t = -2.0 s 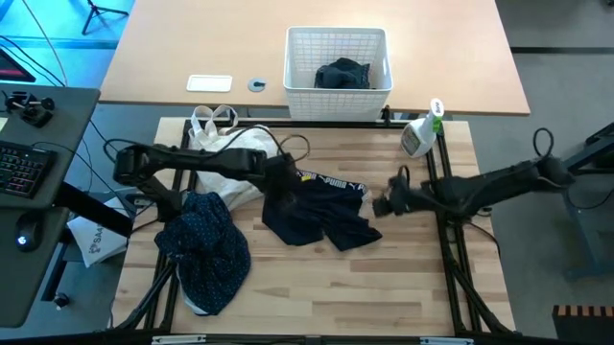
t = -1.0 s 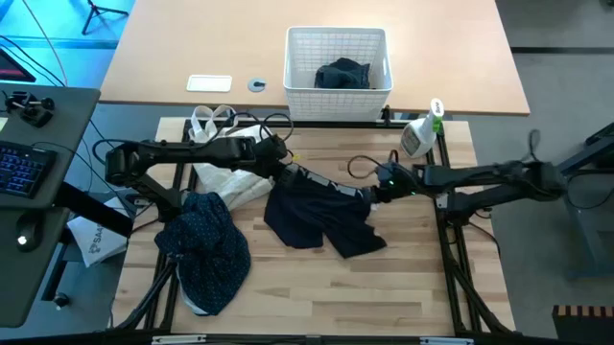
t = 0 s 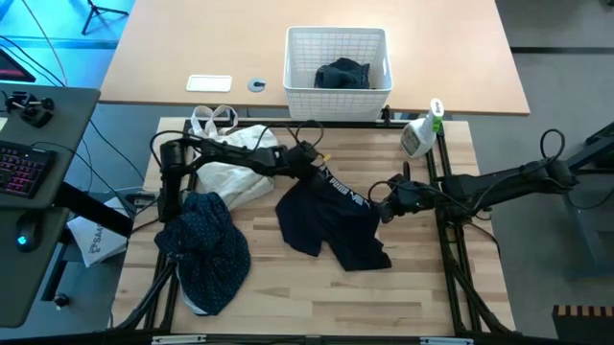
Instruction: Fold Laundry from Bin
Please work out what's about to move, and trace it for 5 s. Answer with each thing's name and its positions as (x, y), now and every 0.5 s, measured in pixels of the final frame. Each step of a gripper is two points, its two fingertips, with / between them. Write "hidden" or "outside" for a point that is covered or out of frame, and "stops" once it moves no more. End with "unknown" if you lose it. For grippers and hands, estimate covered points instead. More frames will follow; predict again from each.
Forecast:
navy boxer shorts: (334, 218) (342, 215) (342, 205) (337, 211) (330, 227) (330, 228) (333, 225) (335, 223) (337, 228) (340, 231) (346, 221)
robot's left gripper: (317, 171)/(320, 173) (322, 181)/(322, 181) (299, 166)/(299, 166) (306, 190)/(306, 190) (302, 173)/(302, 173) (326, 166)/(326, 167) (318, 156)/(321, 162) (304, 214)/(306, 219) (311, 177)/(313, 182) (293, 218)/(295, 223) (301, 186)/(301, 191)
robot's right gripper: (372, 208)/(372, 208) (389, 207)/(390, 207) (401, 195)/(401, 195) (396, 206)/(396, 206) (383, 207)/(383, 207) (382, 215)/(384, 214) (390, 213)/(397, 211) (377, 207)/(378, 207) (388, 231)/(388, 231) (355, 200)/(355, 200) (378, 195)/(378, 195)

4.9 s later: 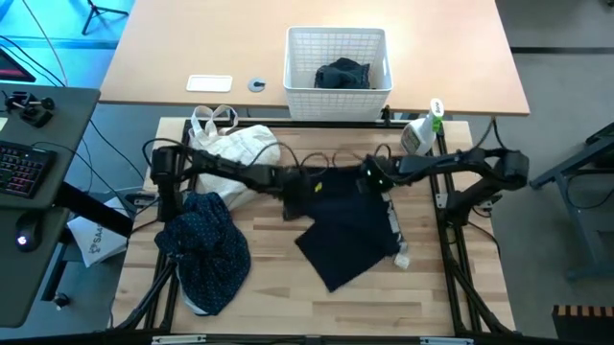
navy boxer shorts: (345, 221) (346, 219) (352, 214) (342, 223) (332, 232) stops
robot's left gripper: (298, 195)/(299, 201) (299, 192)/(300, 198) (308, 247)/(308, 253) (324, 260)/(325, 264) (298, 262)/(298, 263) (284, 260)/(284, 261) (295, 260)/(295, 261) (275, 263)/(275, 264) (274, 268)/(274, 270) (265, 271)/(262, 281) (266, 274)/(263, 282)
robot's right gripper: (372, 190)/(372, 190) (382, 192)/(382, 192) (371, 167)/(371, 167) (384, 226)/(384, 226) (377, 249)/(377, 249) (381, 247)/(381, 247) (377, 246)/(377, 246) (380, 265)/(380, 265) (374, 288)/(372, 282) (359, 301)/(358, 288) (357, 292)/(358, 280)

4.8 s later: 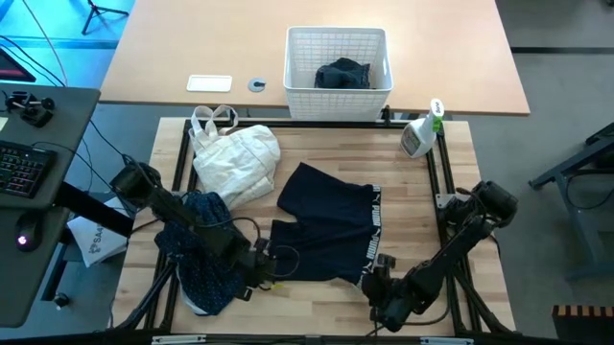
robot's left gripper: (268, 274)/(264, 283) (270, 274)/(268, 281) (283, 285)/(283, 285) (291, 293)/(288, 301) (296, 291)/(293, 301) (298, 289)/(298, 289) (306, 263)/(306, 263) (305, 264)/(305, 264) (304, 266)/(304, 266) (301, 271)/(301, 271) (292, 272)/(292, 272)
robot's right gripper: (362, 292)/(364, 279) (360, 283)/(360, 276) (383, 283)/(383, 283) (393, 287)/(393, 281) (392, 300)/(390, 285) (386, 294)/(383, 281) (381, 294)/(383, 281) (381, 294)/(383, 286) (365, 292)/(368, 284) (361, 285)/(364, 280) (366, 287)/(366, 287)

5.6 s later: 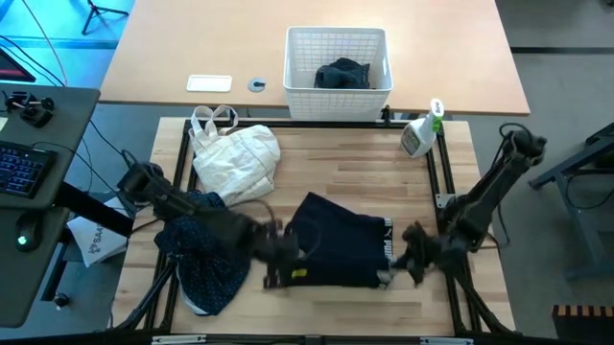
robot's left gripper: (288, 261)/(288, 261) (297, 204)/(297, 204) (276, 228)/(276, 228) (295, 211)/(295, 211) (305, 195)/(305, 195) (296, 189)/(297, 194) (321, 197)/(319, 203) (299, 196)/(299, 200) (299, 189)/(299, 191) (313, 194)/(313, 199) (315, 209)/(315, 213)
robot's right gripper: (391, 269)/(391, 269) (391, 232)/(391, 232) (390, 267)/(390, 267) (385, 254)/(385, 254) (388, 227)/(388, 227) (387, 224)/(393, 221) (389, 234)/(394, 227) (374, 234)/(375, 232) (370, 245)/(370, 245) (376, 232)/(376, 232) (377, 236)/(377, 235)

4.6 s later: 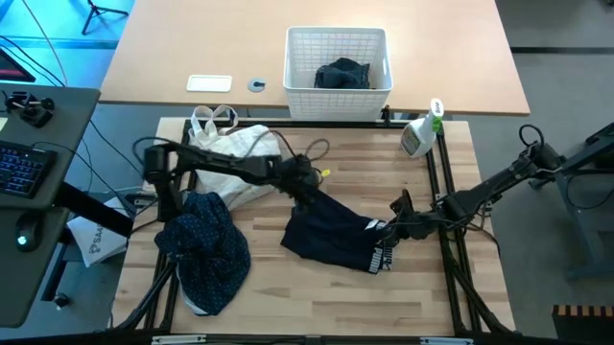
robot's left gripper: (317, 198)/(317, 204) (316, 209)/(315, 211) (318, 204)/(318, 204) (319, 206)/(319, 213) (317, 209)/(317, 210) (304, 205)/(305, 211) (307, 205)/(307, 212) (308, 211)/(308, 211) (309, 203)/(311, 209) (310, 209)/(310, 209) (304, 208)/(304, 208)
robot's right gripper: (376, 233)/(376, 232) (377, 236)/(377, 235) (377, 244)/(377, 244) (376, 241)/(376, 241) (377, 245)/(377, 245) (379, 241)/(379, 241) (379, 241)/(379, 241) (379, 241)/(379, 241) (380, 241)/(380, 241) (380, 242)/(380, 242) (386, 261)/(386, 261)

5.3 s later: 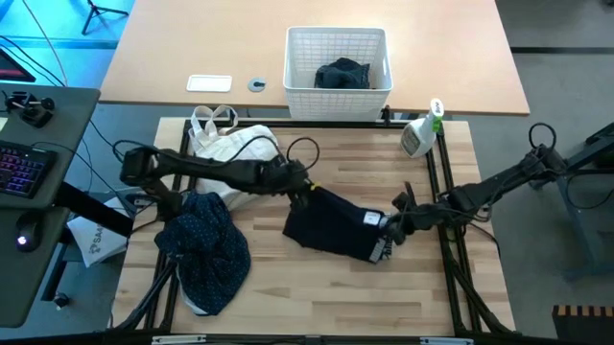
robot's left gripper: (304, 184)/(304, 184) (307, 187)/(307, 187) (308, 186)/(309, 188) (312, 181)/(315, 187) (330, 181)/(332, 188) (330, 188)/(331, 196) (343, 198)/(341, 210) (363, 198)/(361, 215) (363, 208)/(359, 225) (359, 216)/(357, 221) (357, 207)/(357, 207)
robot's right gripper: (379, 231)/(380, 231) (380, 225)/(380, 225) (387, 209)/(389, 207) (392, 221)/(401, 217) (389, 222)/(403, 218) (380, 216)/(385, 214) (381, 208)/(381, 208) (367, 218)/(367, 218) (359, 221)/(359, 221) (352, 219)/(353, 217) (378, 223)/(382, 209)

